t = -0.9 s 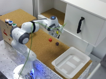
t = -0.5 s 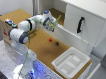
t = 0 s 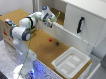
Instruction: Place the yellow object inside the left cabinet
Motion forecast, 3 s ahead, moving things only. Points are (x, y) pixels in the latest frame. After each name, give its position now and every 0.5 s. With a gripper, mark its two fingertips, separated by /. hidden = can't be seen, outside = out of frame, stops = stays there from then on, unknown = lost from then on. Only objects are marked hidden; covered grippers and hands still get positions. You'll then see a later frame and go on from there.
small yellow block: (52, 21) (54, 20) (57, 20) (58, 21) stops
gripper: (53, 20)/(51, 19) (57, 19)/(55, 18) (58, 19)/(56, 18) (59, 20)/(56, 19) (59, 21)/(55, 19) (56, 22)/(53, 20) (55, 25)/(51, 22)

